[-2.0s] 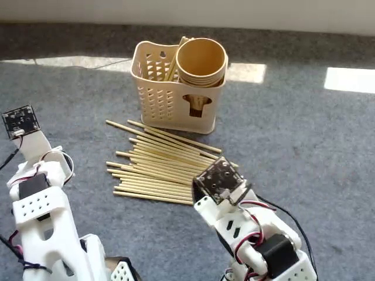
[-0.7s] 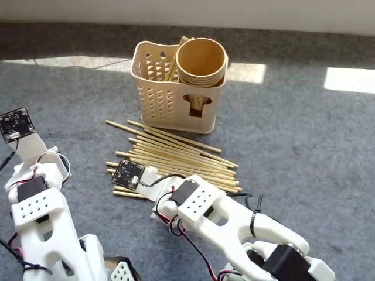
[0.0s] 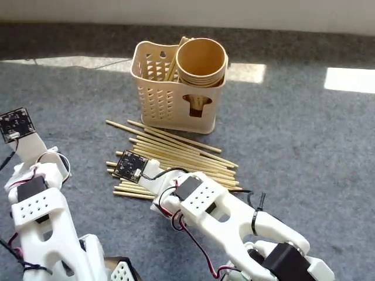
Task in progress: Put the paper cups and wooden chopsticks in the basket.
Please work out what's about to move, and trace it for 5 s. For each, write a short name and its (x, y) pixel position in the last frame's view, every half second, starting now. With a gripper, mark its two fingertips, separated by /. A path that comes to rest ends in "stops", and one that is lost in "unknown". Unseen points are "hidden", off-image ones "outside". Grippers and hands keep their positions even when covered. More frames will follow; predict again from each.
wooden chopstick: (168, 200) (168, 203) (171, 205) (175, 204) (171, 176) (161, 114) (151, 51) (149, 40) (149, 41) (147, 52) (145, 68)
right gripper: (169, 205)/(173, 196) (168, 206)/(172, 199) (170, 207)/(172, 204) (174, 206)/(176, 202) (169, 178)/(172, 174) (159, 118)/(164, 115) (150, 58)/(157, 55) (147, 45)/(154, 43) (146, 45)/(153, 42) (149, 48)/(158, 44) (154, 55)/(166, 49)

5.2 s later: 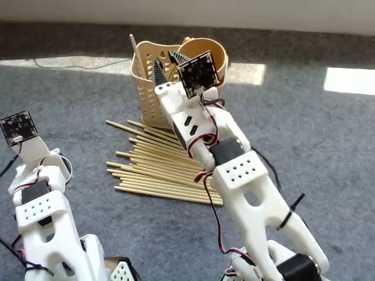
wooden chopstick: (169, 196) (169, 196) (169, 196) (169, 196) (168, 194) (168, 195) (167, 199) (164, 187) (161, 176) (158, 164) (146, 75)
right gripper: (156, 57)/(169, 51) (147, 134)/(159, 128) (146, 194)/(154, 185) (159, 201)/(165, 192) (159, 195)/(164, 187) (163, 196)/(168, 187) (161, 200)/(163, 196) (159, 189)/(162, 185) (158, 177)/(161, 174) (156, 166)/(161, 163) (145, 86)/(152, 83)

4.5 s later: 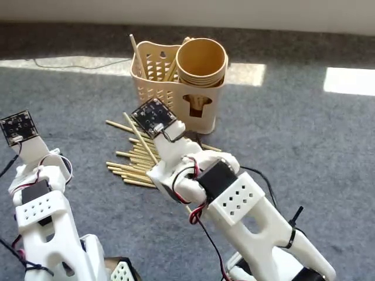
wooden chopstick: (158, 164) (146, 75) (153, 29) (152, 35) (148, 54) (145, 74) stops
wooden chopstick: (175, 179) (175, 179) (175, 179) (175, 179) (175, 179) (175, 179) (175, 179) (175, 179) (175, 179) (177, 186) (172, 183)
right gripper: (156, 166)/(161, 163) (145, 86)/(152, 83) (149, 25)/(156, 23) (147, 28)/(154, 26) (151, 54)/(160, 51) (157, 82)/(169, 77) (149, 145)/(160, 139) (162, 184)/(168, 176) (165, 185)/(170, 177) (166, 188)/(170, 182) (163, 181)/(165, 177)

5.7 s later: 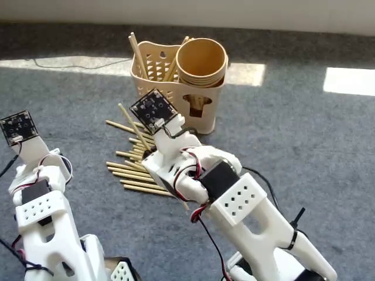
wooden chopstick: (154, 157) (151, 92) (148, 26) (146, 34) (146, 54) (145, 77) stops
left gripper: (56, 172)/(60, 170) (56, 172)/(60, 170) (56, 172)/(60, 170) (56, 172)/(60, 170) (56, 172)/(60, 170) (56, 172)/(60, 170) (56, 172)/(60, 170) (56, 172)/(60, 170) (56, 172)/(60, 170) (78, 170)/(82, 170) (114, 168)/(118, 170)
right gripper: (147, 151)/(152, 148) (146, 88)/(152, 86) (145, 25)/(152, 24) (142, 30)/(149, 28) (145, 43)/(154, 38) (154, 61)/(163, 56) (169, 93)/(173, 91) (195, 128)/(199, 126) (224, 139)/(227, 139) (249, 142)/(252, 142) (270, 143)/(273, 143)

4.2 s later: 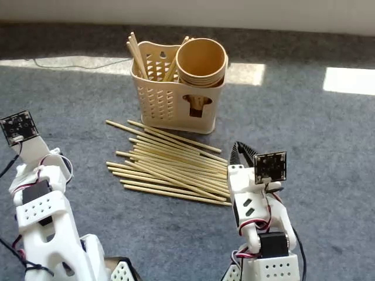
wooden chopstick: (178, 196) (178, 196) (178, 196) (178, 196) (178, 196) (175, 197) (168, 202) (165, 207) (165, 208) (165, 208) (162, 210)
left gripper: (56, 172)/(60, 170) (92, 169)/(96, 170) (129, 167)/(132, 170) (157, 176)/(160, 182) (172, 184)/(174, 192) (171, 187)/(173, 196) (168, 191)/(170, 201) (165, 195)/(167, 204) (169, 194)/(173, 204) (170, 190)/(174, 201) (171, 194)/(175, 204)
right gripper: (236, 142)/(238, 142) (257, 143)/(260, 143) (279, 144)/(282, 144) (289, 144)/(292, 144) (293, 143)/(296, 143) stops

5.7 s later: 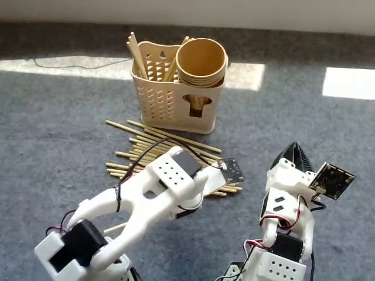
wooden chopstick: (158, 213) (176, 190) hidden (154, 18) (151, 22) (155, 42) hidden (144, 80) stops
left gripper: (174, 205)/(176, 209) (171, 189)/(172, 193) (156, 129)/(159, 132) (151, 16)/(156, 16) (149, 16)/(154, 16) (152, 33)/(159, 34) (145, 48)/(156, 49) (151, 94)/(162, 99) (158, 151)/(166, 159) (163, 178)/(168, 187) (173, 193)/(177, 202)
right gripper: (294, 142)/(296, 142) (294, 142)/(296, 142) (294, 142)/(296, 142) (294, 142)/(296, 142) (294, 142)/(296, 142) (294, 142)/(296, 142) (294, 142)/(296, 142) (294, 142)/(296, 142) (294, 142)/(296, 142) (300, 144)/(303, 144) (301, 145)/(304, 145)

